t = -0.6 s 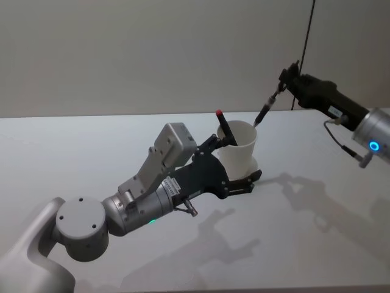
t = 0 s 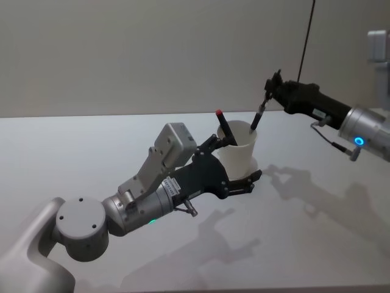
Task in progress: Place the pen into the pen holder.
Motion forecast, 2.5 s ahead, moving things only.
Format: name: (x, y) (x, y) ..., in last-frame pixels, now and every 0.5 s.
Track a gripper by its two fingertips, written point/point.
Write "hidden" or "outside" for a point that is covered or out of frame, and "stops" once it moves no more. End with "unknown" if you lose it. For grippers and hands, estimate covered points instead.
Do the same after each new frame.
black pen with silver band: (261, 110) (257, 119) (252, 127) (248, 135) stops
robot's right gripper: (267, 85)/(270, 83) (255, 95)/(258, 94) (250, 98)/(253, 97) (242, 101)/(255, 95) (238, 103)/(260, 92) unknown

